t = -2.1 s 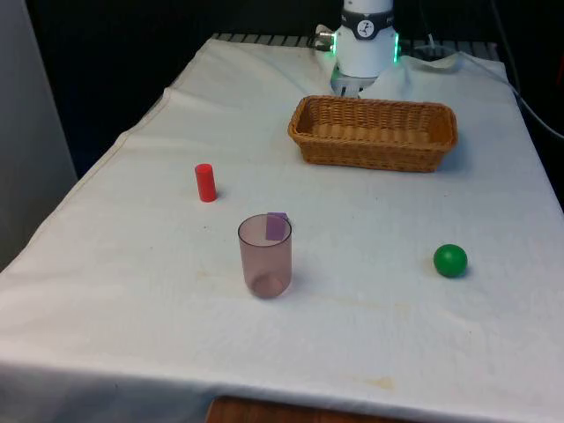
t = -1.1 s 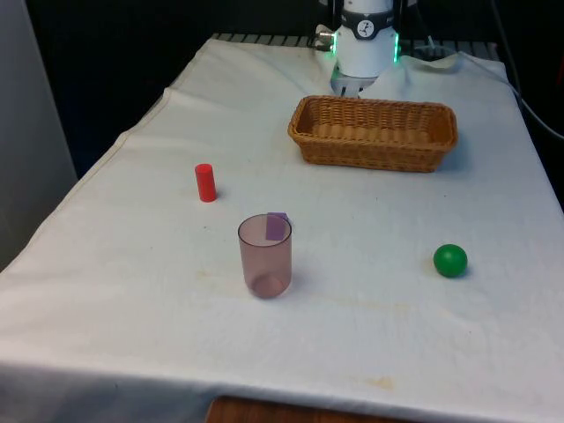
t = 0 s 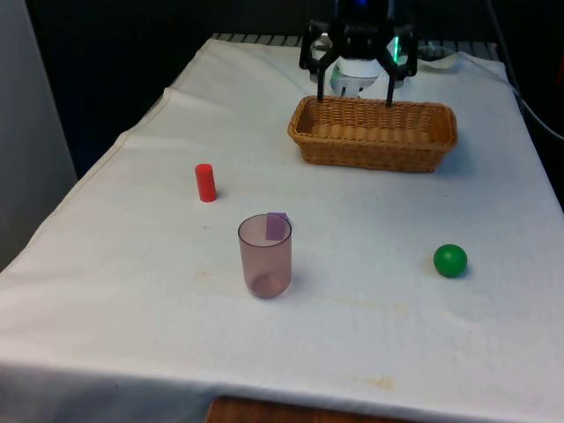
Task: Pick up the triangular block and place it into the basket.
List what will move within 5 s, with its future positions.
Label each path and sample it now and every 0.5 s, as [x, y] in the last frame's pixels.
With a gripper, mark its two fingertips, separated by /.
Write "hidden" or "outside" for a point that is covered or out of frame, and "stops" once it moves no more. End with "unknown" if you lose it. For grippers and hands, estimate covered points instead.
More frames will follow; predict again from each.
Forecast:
purple triangular block: [277, 226] [277, 226] [277, 226] [277, 226] [277, 226] [277, 226] [275, 226] [268, 226] [266, 225] [268, 197] [272, 163]
black robot gripper: [320, 101]/[389, 107] [302, 130]/[369, 137] [280, 144]/[345, 151] [265, 162]/[329, 169] [252, 183]/[315, 187] [246, 199]/[307, 203] [243, 213]/[297, 218] [254, 222]/[282, 224] [256, 222]/[279, 224] [257, 196]/[280, 197] [261, 164]/[284, 164]

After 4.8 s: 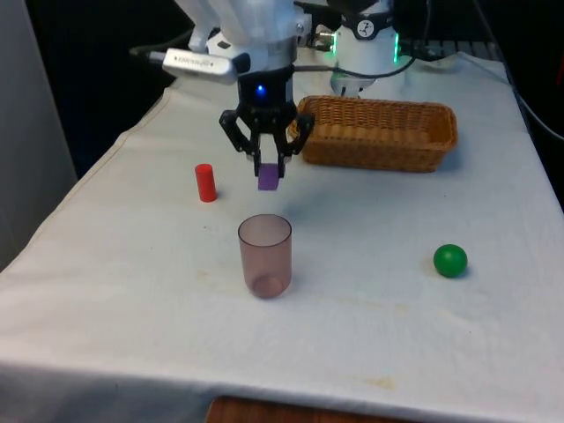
purple triangular block: [269, 176] [277, 144] [286, 112] [298, 95] [313, 88] [329, 82] [342, 104] [355, 125] [353, 133] [344, 137] [344, 137]
black robot gripper: [257, 176]/[281, 177] [266, 145]/[290, 145] [274, 113]/[298, 113] [287, 97]/[310, 97] [303, 90]/[325, 90] [318, 84]/[339, 84] [331, 104]/[352, 105] [345, 124]/[365, 126] [343, 134]/[372, 135] [333, 127]/[383, 130] [331, 111]/[384, 114]

